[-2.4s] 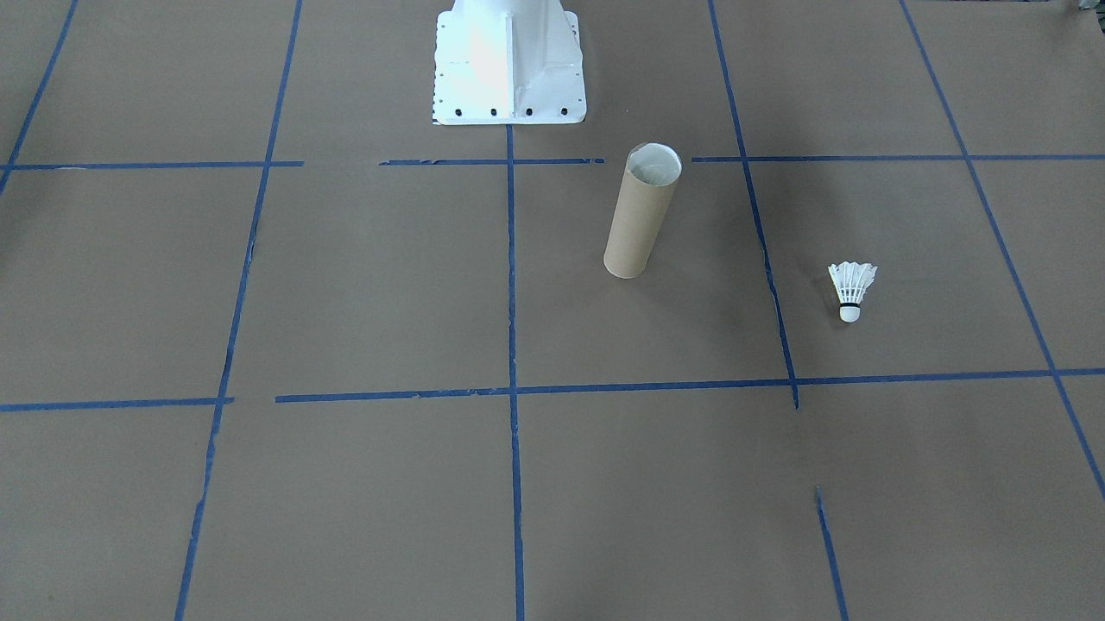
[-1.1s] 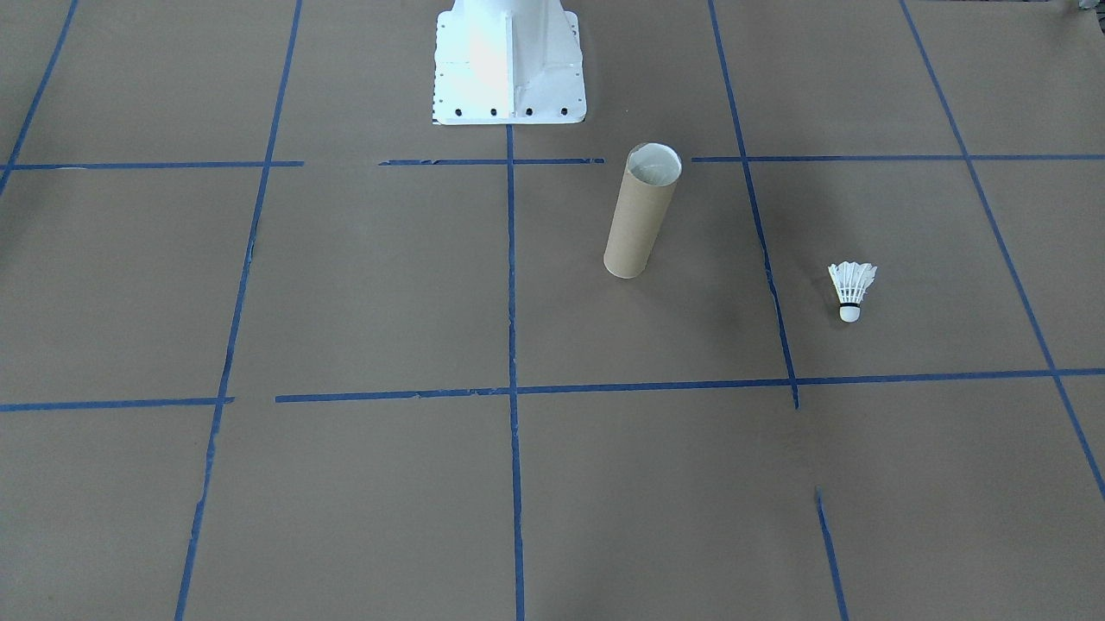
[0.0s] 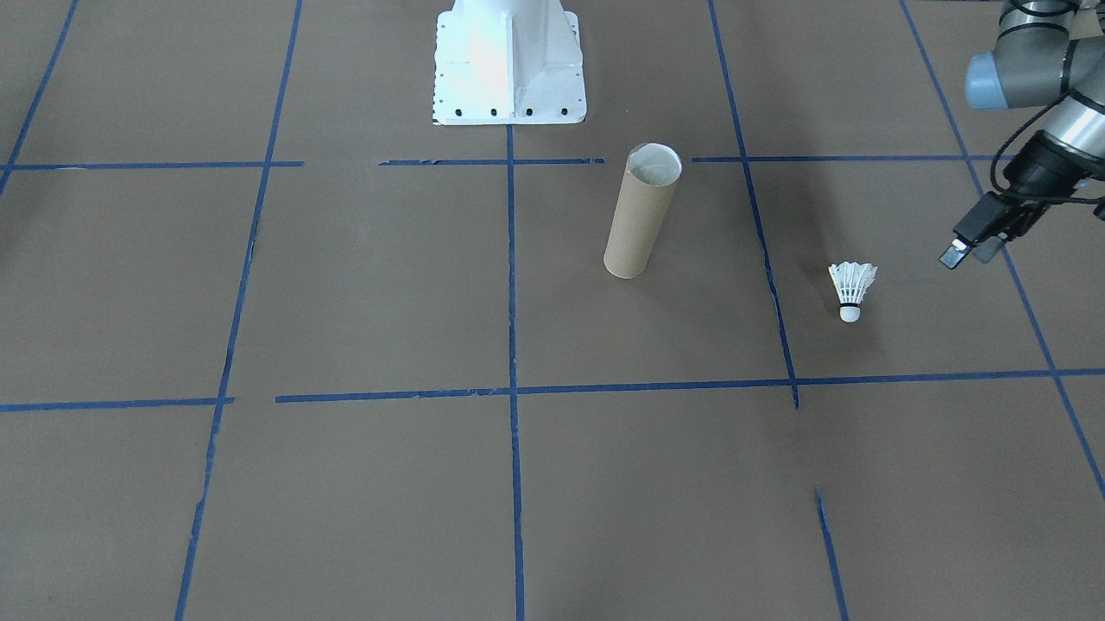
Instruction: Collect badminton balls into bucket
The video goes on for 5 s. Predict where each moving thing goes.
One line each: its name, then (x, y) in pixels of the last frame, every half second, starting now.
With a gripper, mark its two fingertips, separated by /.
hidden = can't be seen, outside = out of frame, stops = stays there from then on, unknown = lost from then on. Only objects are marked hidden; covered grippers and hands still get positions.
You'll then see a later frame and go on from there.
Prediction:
white feather shuttlecock: (851, 288) (851, 288) (851, 288) (849, 280) (844, 263) (839, 246) (837, 233) (835, 220) (818, 202) (791, 177) (786, 155)
black robot gripper: (948, 264)/(981, 259) (912, 267)/(934, 265) (875, 269)/(888, 271) (854, 262)/(861, 266) (848, 244)/(855, 247) (843, 225)/(850, 229) (839, 211)/(846, 214) (836, 196)/(843, 200) (817, 177)/(824, 180) (784, 151)/(791, 153) (771, 129)/(778, 131)

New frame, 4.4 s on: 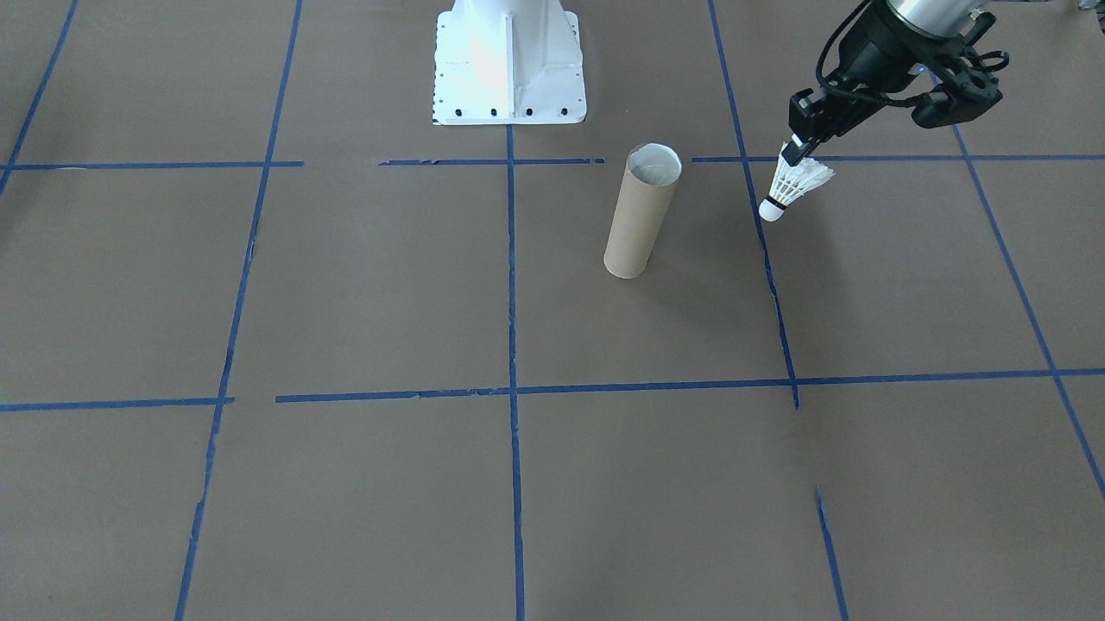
white feather shuttlecock: (793, 185) (786, 160) (786, 148) (787, 137) (787, 133) (787, 133) (787, 134) (778, 134) (741, 133) (705, 132) (673, 135)
black robot gripper: (789, 159)/(796, 160) (774, 134)/(781, 136) (770, 123)/(777, 125) (767, 114)/(774, 116) (767, 110)/(773, 112) (767, 110)/(773, 112) (767, 111)/(773, 113) (757, 112)/(764, 114) (719, 111)/(727, 113) (682, 111)/(690, 113) (649, 111)/(659, 113)

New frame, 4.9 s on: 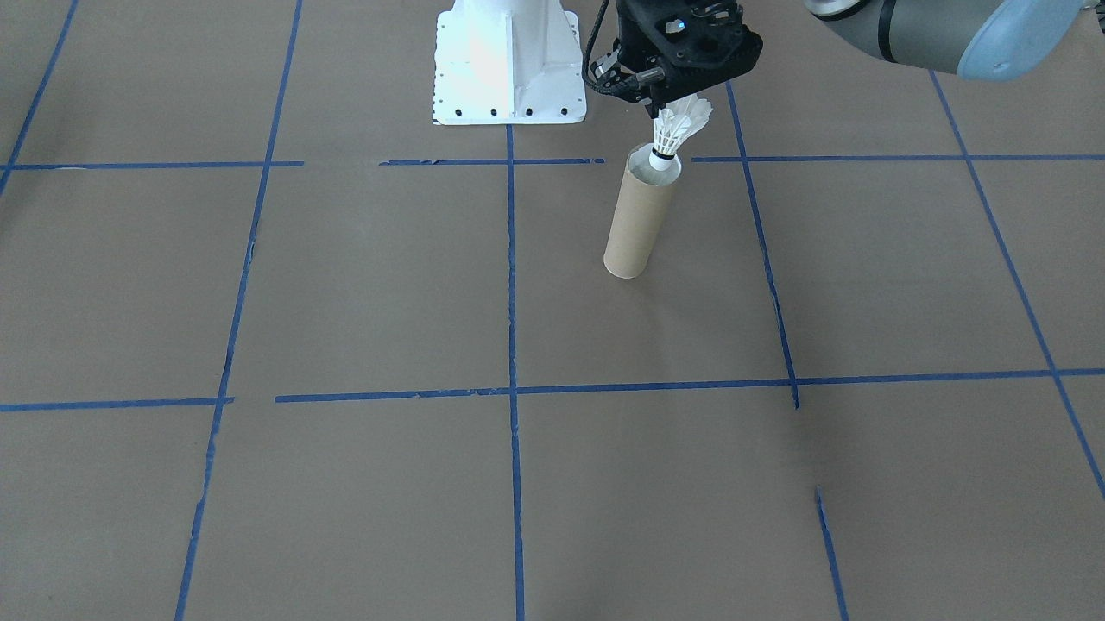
white feather shuttlecock: (675, 131) (663, 152) (654, 166) stops
black robot gripper: (651, 110)/(660, 112) (641, 112)/(654, 119) (657, 125)/(685, 133) (732, 158)/(795, 161) (801, 190)/(896, 186) outside outside outside outside outside outside

